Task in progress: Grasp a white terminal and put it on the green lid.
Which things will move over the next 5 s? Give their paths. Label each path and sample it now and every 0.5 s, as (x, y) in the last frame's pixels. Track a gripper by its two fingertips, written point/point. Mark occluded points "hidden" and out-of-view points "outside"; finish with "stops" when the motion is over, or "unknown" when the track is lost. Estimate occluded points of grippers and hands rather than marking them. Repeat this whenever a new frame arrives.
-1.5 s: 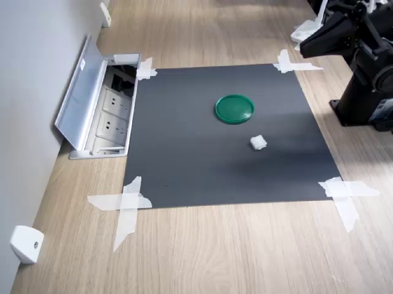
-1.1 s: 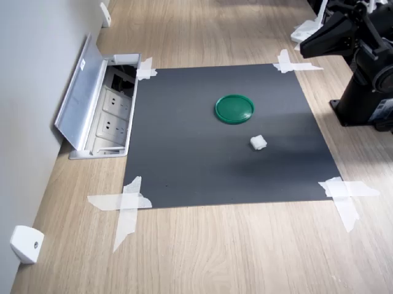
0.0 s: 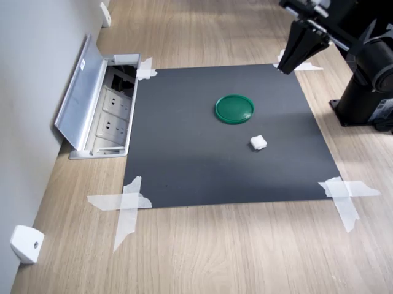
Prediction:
white terminal block: (259, 143) (259, 143) (259, 143) (259, 143) (259, 143) (259, 143) (259, 143) (259, 143) (259, 143) (257, 141) (249, 123)
black robot gripper: (279, 69)/(287, 73) (276, 89)/(284, 92) (268, 86)/(290, 96) (260, 88)/(290, 105) (249, 108)/(273, 127) (252, 123)/(273, 142) (252, 133)/(271, 151) (249, 134)/(270, 153) (250, 136)/(269, 154) (251, 137)/(264, 149) (244, 121)/(257, 131)

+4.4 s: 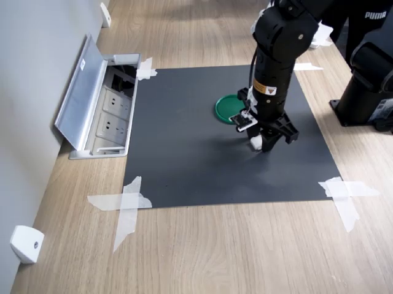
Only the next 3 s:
white terminal block: (258, 143) (251, 132) (242, 85) (239, 92) (237, 101) stops
black robot gripper: (252, 139)/(265, 151) (246, 130)/(259, 141) (236, 84)/(250, 92) (234, 91)/(246, 98) (230, 100)/(243, 108) (213, 46)/(228, 63) outside

